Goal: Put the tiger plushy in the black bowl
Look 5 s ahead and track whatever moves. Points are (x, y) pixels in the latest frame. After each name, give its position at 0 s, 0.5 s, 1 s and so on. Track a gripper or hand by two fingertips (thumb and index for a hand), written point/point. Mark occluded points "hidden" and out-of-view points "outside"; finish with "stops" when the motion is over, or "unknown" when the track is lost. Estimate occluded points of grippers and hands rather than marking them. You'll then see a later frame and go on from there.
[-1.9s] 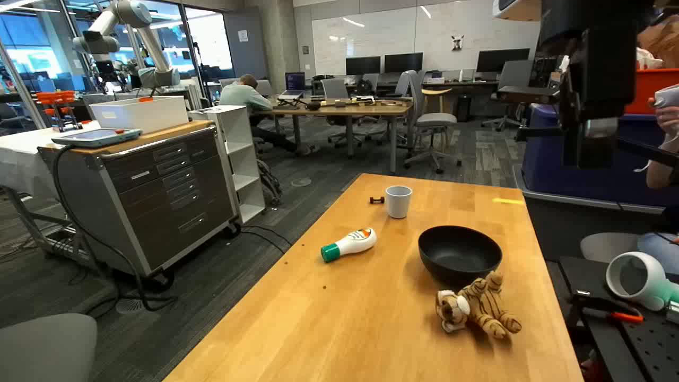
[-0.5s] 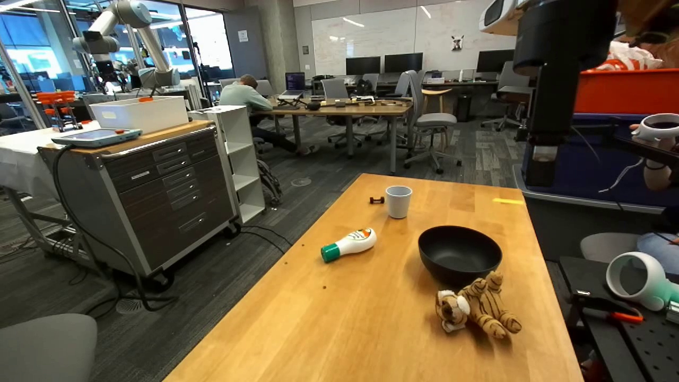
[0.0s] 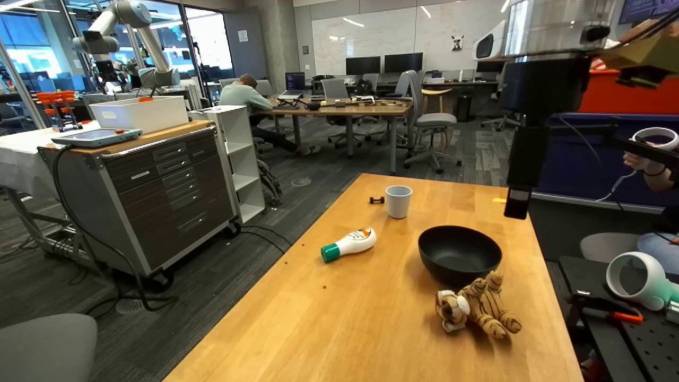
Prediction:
tiger plush toy: (477, 308) (477, 308) (477, 308) (477, 308) (477, 308) (477, 308) (477, 308) (478, 308) (478, 308) (476, 300) (468, 280)
human hand: (639, 149)/(624, 157) (621, 153)/(607, 149) (614, 167)/(602, 162) (612, 176)/(599, 172) (610, 184)/(597, 181) (609, 189)/(596, 188) (609, 191)/(597, 189) (611, 190)/(599, 187) (616, 186)/(603, 186) (622, 177)/(608, 181) (624, 163)/(609, 168)
gripper: (517, 192)/(513, 216) (511, 209)/(502, 235) (492, 226)/(477, 250) (484, 242)/(468, 268) (488, 252)/(473, 278) (497, 261)/(482, 289) (498, 268)/(484, 297) (494, 277)/(484, 295) (488, 286)/(486, 288) (486, 284)/(485, 286) (479, 266)/(478, 268)

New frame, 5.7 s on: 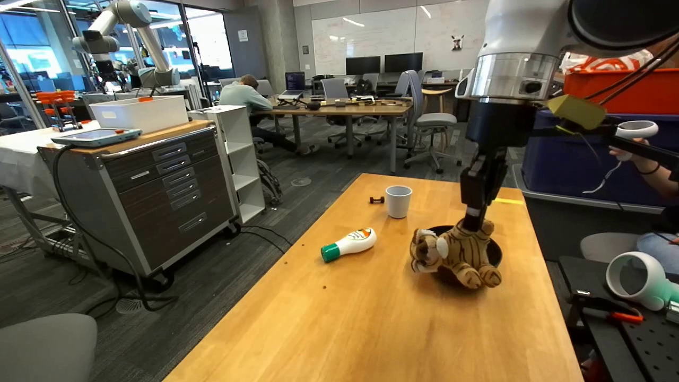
tiger plush toy: (457, 251) (451, 225) (453, 220) (458, 224) (465, 238) (464, 246) (458, 249) stops
human hand: (626, 142)/(611, 151) (611, 147)/(597, 154) (603, 151)/(589, 155) (597, 160)/(584, 166) (592, 169)/(580, 178) (590, 171)/(578, 180) (591, 166)/(579, 176) (599, 156)/(586, 162) (621, 140)/(606, 141) (639, 129)/(622, 129) (643, 126)/(626, 123)
gripper: (472, 228)/(471, 230) (463, 201)/(461, 202) (466, 198)/(464, 199) (467, 205)/(464, 206) (475, 221)/(473, 223) (470, 229)/(468, 231) (464, 224)/(459, 227) (467, 214)/(447, 226) (466, 205)/(438, 218) (491, 183)/(473, 192) (491, 163)/(477, 169)

